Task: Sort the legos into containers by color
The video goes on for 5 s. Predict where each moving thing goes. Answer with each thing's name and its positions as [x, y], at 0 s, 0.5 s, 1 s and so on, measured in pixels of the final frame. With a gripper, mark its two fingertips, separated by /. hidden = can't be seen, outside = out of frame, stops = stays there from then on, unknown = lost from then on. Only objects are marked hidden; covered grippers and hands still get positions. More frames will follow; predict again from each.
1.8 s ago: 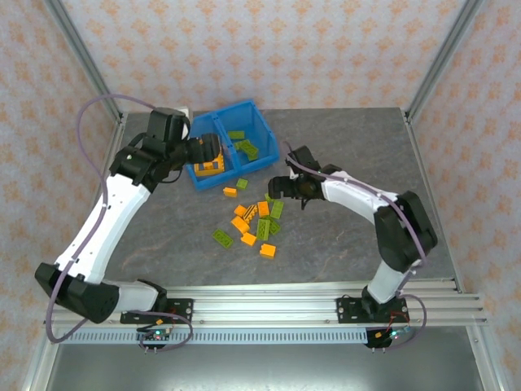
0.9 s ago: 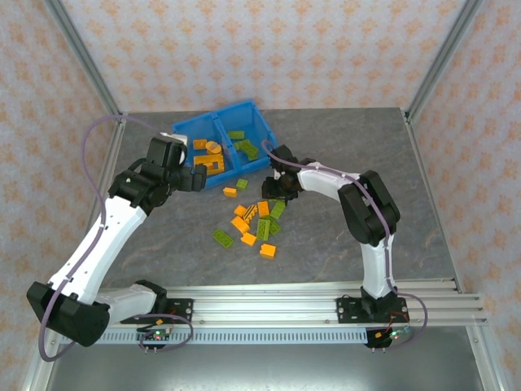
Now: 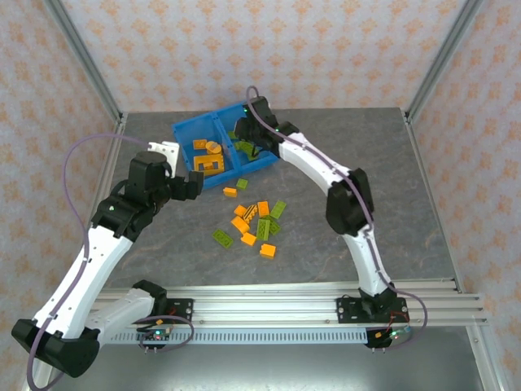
small green brick: [242, 184] [242, 184] [242, 184] [242, 184] [242, 184] [242, 184] [243, 185] hidden hidden hidden [252, 138]
robot's left gripper: [162, 168]/[196, 173] [163, 168]/[197, 174] [163, 168]/[197, 174] [173, 169]/[206, 177] [175, 168]/[207, 177] [174, 168]/[206, 177] stops
robot's right gripper: [240, 129]/[247, 131] [239, 134]/[250, 137] [250, 145]/[264, 147] [243, 175]/[261, 180] [235, 178]/[253, 181] [240, 180]/[252, 181] [242, 183]/[259, 184] [253, 185]/[261, 186] [251, 131]/[260, 131] [246, 122]/[254, 122] [239, 122]/[255, 123]

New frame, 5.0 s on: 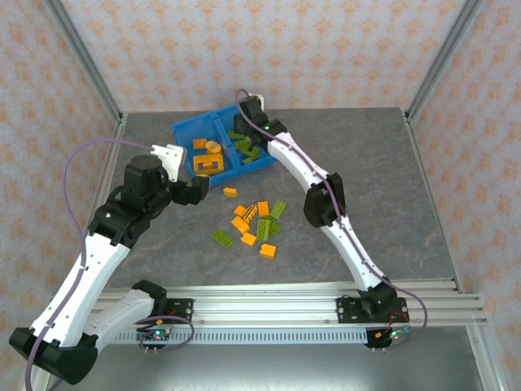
narrow orange brick: [230, 192] [230, 192] [230, 192] hidden [232, 193] [231, 195] hidden [205, 153] [205, 155] stops
robot's left gripper: [171, 168]/[203, 176] [173, 169]/[205, 176] [203, 190]/[233, 183] [224, 199]/[238, 188] [224, 196]/[233, 187] [225, 188]/[227, 187] [191, 131]/[193, 130] [191, 143]/[201, 139] [190, 147]/[202, 141] [231, 223]/[243, 221] [234, 231]/[251, 228]
robot's right gripper: [239, 122]/[255, 123] [254, 119]/[279, 120] [265, 175]/[292, 175] [269, 175]/[296, 176] [279, 175]/[308, 176] [280, 174]/[308, 176] [279, 176]/[307, 179] [282, 177]/[311, 180] [280, 181]/[308, 184] [273, 177]/[301, 180] [275, 178]/[303, 181]

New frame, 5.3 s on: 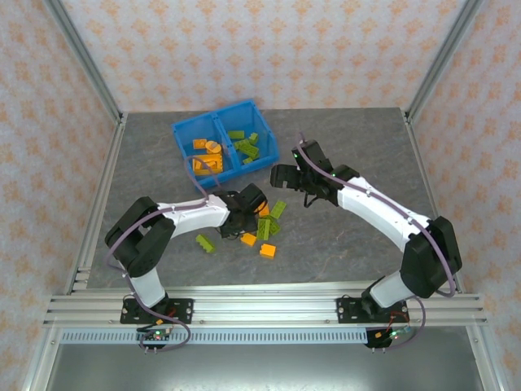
robot's left gripper: [231, 230]/[248, 226] [227, 226]/[235, 224] [205, 158]/[214, 156] [203, 142]/[211, 140] [194, 143]/[209, 137] [142, 134]/[165, 125] [116, 179]/[148, 164] [131, 176]/[162, 163] [164, 167]/[190, 159] [184, 167]/[210, 167] [185, 170]/[211, 171]
robot's right gripper: [277, 176]/[305, 179] [277, 177]/[305, 180] [277, 177]/[305, 180] [280, 173]/[308, 178] [279, 176]/[307, 180] [228, 214]/[256, 207] [186, 251]/[209, 236] [199, 250]/[208, 242] [226, 208]/[233, 204] [243, 134]/[251, 132] [242, 127]/[250, 126]

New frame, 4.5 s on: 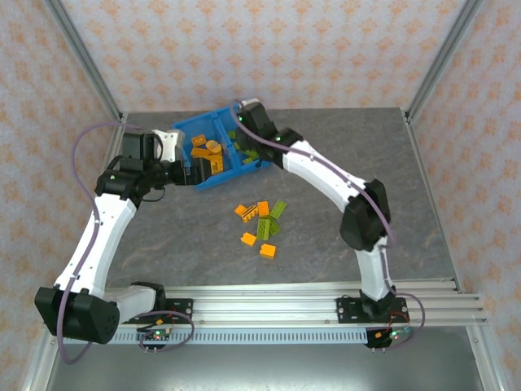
orange brick with black stripes: [250, 213] [250, 213] [250, 213] hidden hidden hidden hidden hidden hidden [204, 147] hidden
robot's left gripper: [184, 167]/[210, 167] [185, 170]/[211, 171] [182, 171]/[209, 173] [206, 183]/[231, 193] [231, 207]/[252, 217] [242, 209]/[252, 214] [250, 211]/[254, 214] [237, 159]/[242, 160] [208, 133]/[212, 132] [200, 141]/[211, 137] [192, 132]/[214, 128]
robot's right gripper: [243, 133]/[251, 131] [242, 127]/[250, 126] [236, 119]/[254, 116] [270, 149]/[292, 148] [278, 172]/[301, 172] [277, 171]/[302, 171] [278, 170]/[306, 171] [280, 170]/[308, 171] [286, 166]/[314, 169] [288, 169]/[317, 172] [273, 195]/[297, 197]

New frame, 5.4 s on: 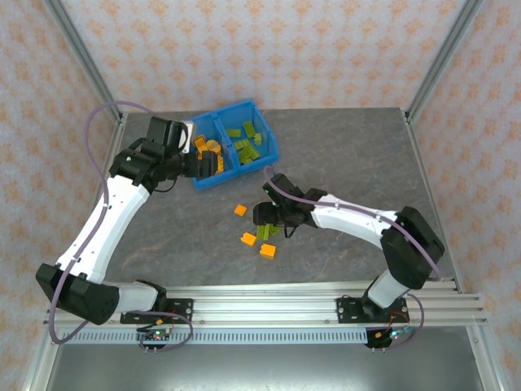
long green brick: [263, 230] [263, 230] [263, 228] hidden hidden hidden [254, 144] stops
orange rectangular brick: hidden [264, 209] [264, 209] [264, 209] [264, 209] [264, 209] [264, 209] [264, 209] [257, 211] [252, 214] [251, 217]
robot's left gripper: [181, 160]/[212, 161] [183, 171]/[212, 174] [180, 172]/[210, 175] [192, 168]/[220, 174] [193, 171]/[221, 178] [191, 171]/[219, 178] [191, 171]/[220, 179] stops
robot's right gripper: [258, 218]/[277, 218] [259, 226]/[271, 226] [263, 223]/[268, 223] [256, 153]/[262, 152] [246, 120]/[252, 119] [249, 133]/[260, 130] [258, 130]/[272, 128] [279, 188]/[296, 195] [273, 204]/[291, 211] [282, 211]/[291, 214] [294, 175]/[303, 177]

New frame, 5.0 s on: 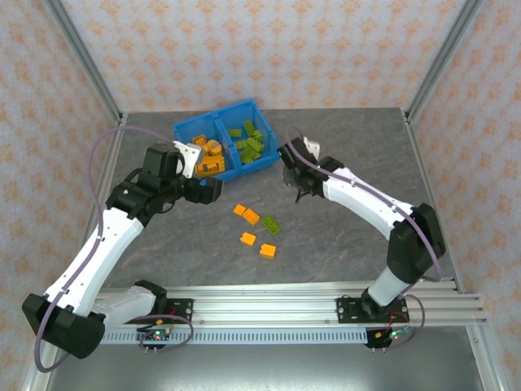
small square orange brick: [240, 210] [240, 210] [240, 210] [240, 210] [240, 210] [240, 210] [239, 212] [237, 214] hidden hidden [203, 146]
robot's left gripper: [189, 174]/[218, 183] [185, 172]/[215, 182] [185, 173]/[215, 182] [186, 173]/[215, 183] [205, 195]/[230, 189] [226, 208]/[241, 198] [229, 215]/[240, 207] [231, 215]/[239, 210] [222, 172]/[230, 169] [195, 138]/[203, 136] [192, 137]/[207, 132]
robot's right gripper: [293, 174]/[302, 176] [249, 117]/[257, 117] [239, 124]/[251, 123] [240, 109]/[260, 108] [282, 150]/[312, 151] [288, 157]/[319, 160] [298, 158]/[329, 162] [301, 160]/[332, 165] [302, 159]/[333, 165] [304, 161]/[335, 167] [307, 161]/[338, 167]

